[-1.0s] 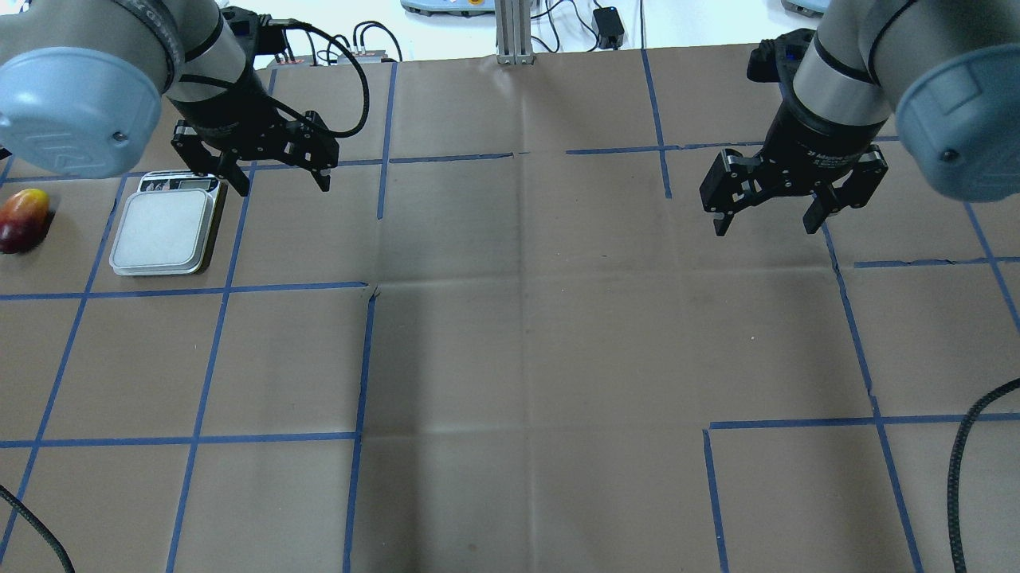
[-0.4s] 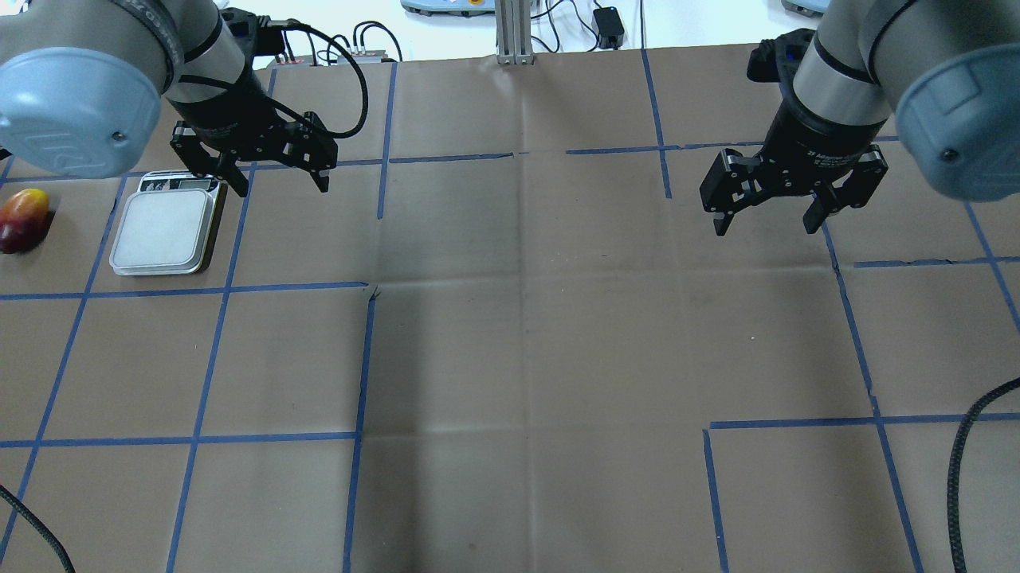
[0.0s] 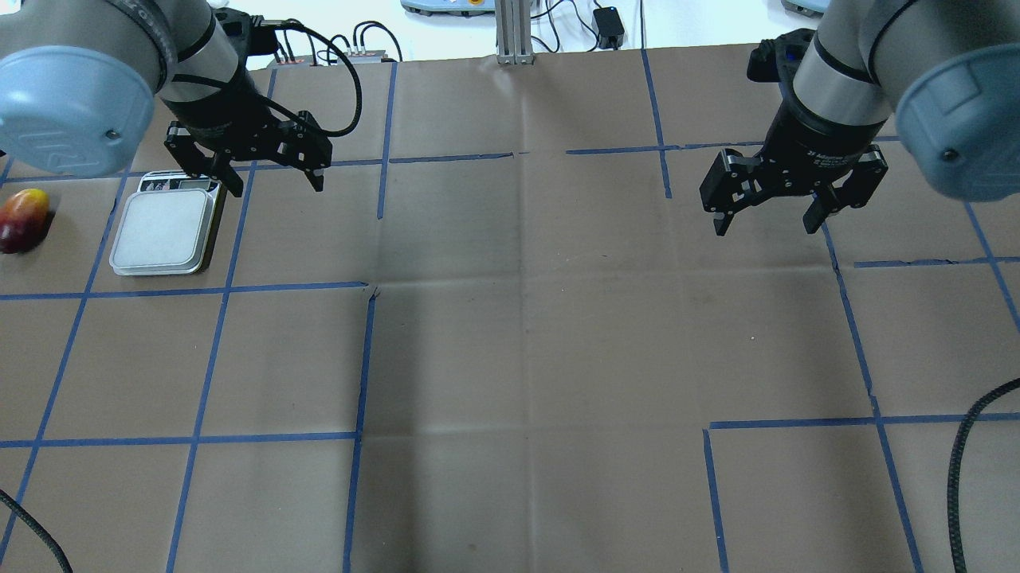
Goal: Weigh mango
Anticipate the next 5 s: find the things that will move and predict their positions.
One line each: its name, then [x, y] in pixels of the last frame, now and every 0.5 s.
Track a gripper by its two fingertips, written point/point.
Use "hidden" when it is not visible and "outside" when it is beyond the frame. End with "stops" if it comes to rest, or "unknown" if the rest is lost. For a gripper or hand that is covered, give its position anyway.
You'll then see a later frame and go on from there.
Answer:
red and yellow mango: [22, 220] [22, 220] [22, 220] [22, 220] [22, 220] [22, 220] [22, 220] [22, 219] [50, 216] [103, 213] [140, 210]
robot's left gripper: [245, 191]/[318, 186] [230, 190]/[303, 183] [126, 185]/[194, 185] outside/[54, 189] outside outside/[8, 211] outside/[22, 219] [4, 225]/[43, 220] [26, 211]/[57, 208] [115, 197]/[145, 198] [133, 215]/[164, 218]

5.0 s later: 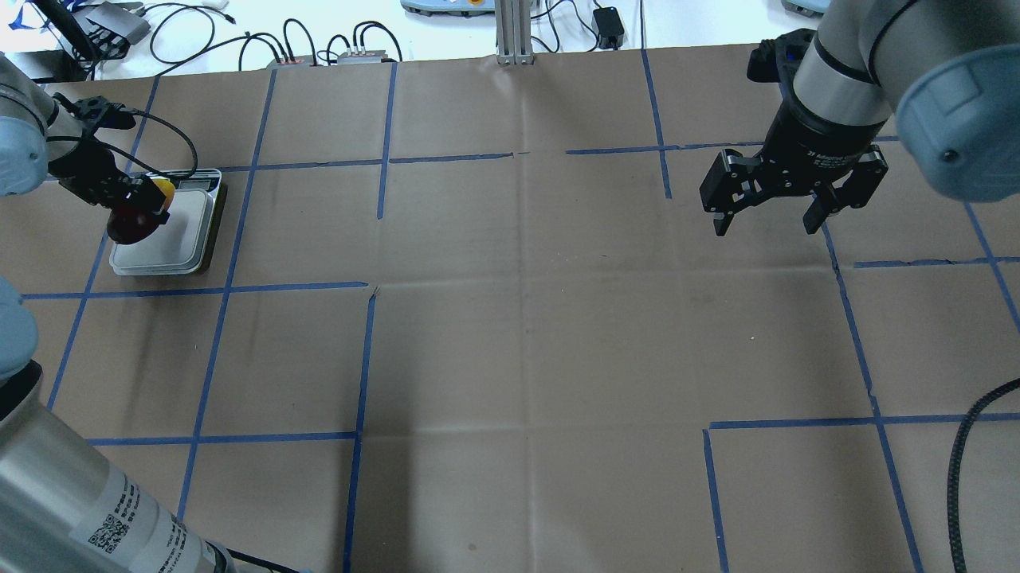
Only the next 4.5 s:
robot's left gripper: [133, 215]/[164, 218] [136, 210]/[166, 213] [142, 218]/[172, 221] [128, 213]/[173, 218] [121, 171]/[177, 171] [223, 161]/[290, 155] [257, 170]/[327, 161] [229, 172]/[304, 167] stops

